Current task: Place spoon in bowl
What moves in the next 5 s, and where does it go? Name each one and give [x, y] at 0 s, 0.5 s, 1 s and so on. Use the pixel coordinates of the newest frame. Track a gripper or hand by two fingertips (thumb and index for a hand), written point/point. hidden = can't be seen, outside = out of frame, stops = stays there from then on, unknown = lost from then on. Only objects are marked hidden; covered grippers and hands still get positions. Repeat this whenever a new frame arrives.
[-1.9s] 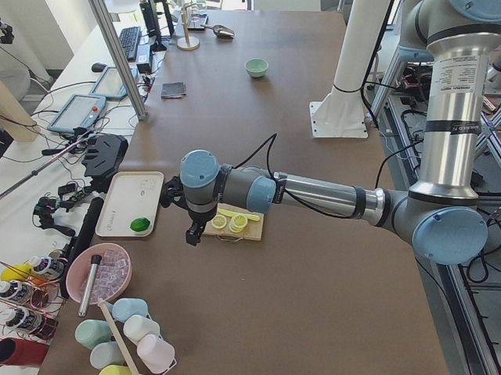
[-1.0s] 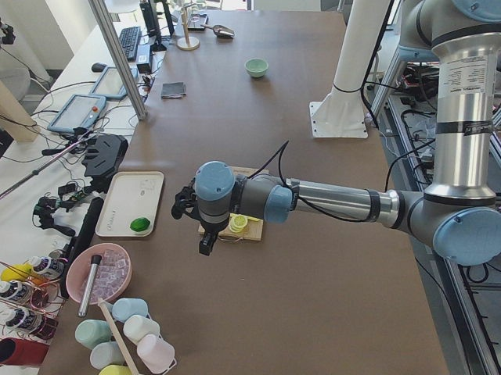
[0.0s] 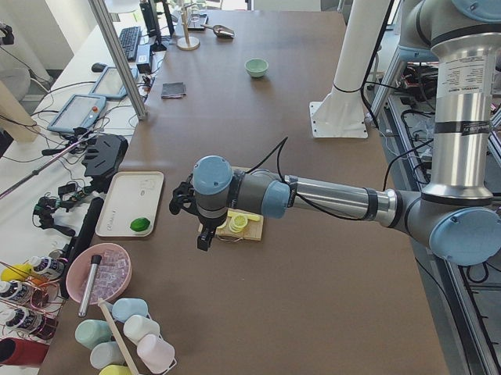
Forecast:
green bowl: [257, 68] [257, 68] [257, 68] [257, 68] [257, 69] [255, 77] [253, 91] [253, 101] [253, 108] stops
white spoon: hidden hidden hidden [242, 186] [242, 186] [242, 186] [242, 186] [242, 186] [242, 179] [242, 155] [243, 135]
left gripper: [201, 250]/[204, 248] [205, 235]/[207, 233] [208, 219]/[210, 217] [210, 203]/[212, 200] [207, 203]/[209, 201] [211, 197]/[212, 195] [219, 189]/[220, 187] [226, 189]/[227, 186] [230, 181]/[231, 179] [231, 157]/[232, 155] [234, 135]/[235, 133]
right gripper: outside [248, 22]/[248, 20] [251, 38]/[251, 36] [254, 57]/[254, 53] [256, 63]/[256, 60] [255, 72]/[255, 70] [254, 86]/[254, 84] [255, 96]/[255, 94] [253, 100]/[253, 97] [247, 89]/[247, 86] [242, 77]/[242, 74]
hand on the left: outside outside outside outside [50, 55]/[54, 61] [71, 58]/[76, 63] [98, 63]/[105, 67] [92, 67]/[99, 70] [87, 70]/[94, 73] stops

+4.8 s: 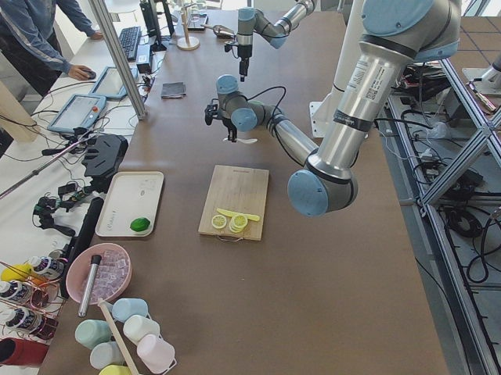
white spoon: [242, 141] [244, 125] [247, 111] stops
left gripper: [232, 142]/[233, 140] [238, 123]/[239, 120] [242, 106]/[243, 104] [227, 129]/[227, 127] [223, 168]/[224, 165] [220, 207]/[221, 204] [217, 239]/[219, 236] [215, 244]/[217, 241] [213, 249]/[215, 246] [214, 250]/[215, 247] [213, 256]/[215, 253]
right gripper: [243, 82]/[243, 79] [240, 69]/[240, 66] [238, 57]/[238, 54] [236, 52]/[236, 49] outside outside outside outside outside outside outside
hand on the right: [102, 39]/[108, 37] [102, 39]/[108, 37] [103, 38]/[110, 36] [125, 31]/[136, 28] [126, 32]/[136, 30] [126, 34]/[136, 31] [126, 35]/[135, 32] [125, 34]/[134, 30] [121, 35]/[129, 32] [110, 44]/[116, 44] [113, 47]/[119, 47]

